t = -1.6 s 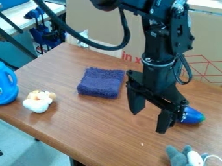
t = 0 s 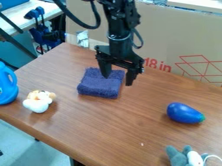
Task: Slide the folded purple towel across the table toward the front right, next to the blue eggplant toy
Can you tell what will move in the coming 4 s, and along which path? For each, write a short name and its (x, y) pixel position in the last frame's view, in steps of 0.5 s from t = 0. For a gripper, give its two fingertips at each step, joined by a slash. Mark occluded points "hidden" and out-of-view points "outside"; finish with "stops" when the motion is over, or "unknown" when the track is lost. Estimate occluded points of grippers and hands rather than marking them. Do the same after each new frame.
folded purple towel: (101, 83) (101, 83) (101, 83) (103, 85) (113, 96) (122, 106) (138, 122) stops
black robot gripper: (106, 77)/(129, 85) (98, 75)/(120, 82) (91, 77)/(113, 82) (90, 85)/(113, 90) (100, 96)/(122, 102) (109, 108)/(131, 114) (122, 122)/(146, 132) (119, 112)/(145, 121) (117, 106)/(145, 114)

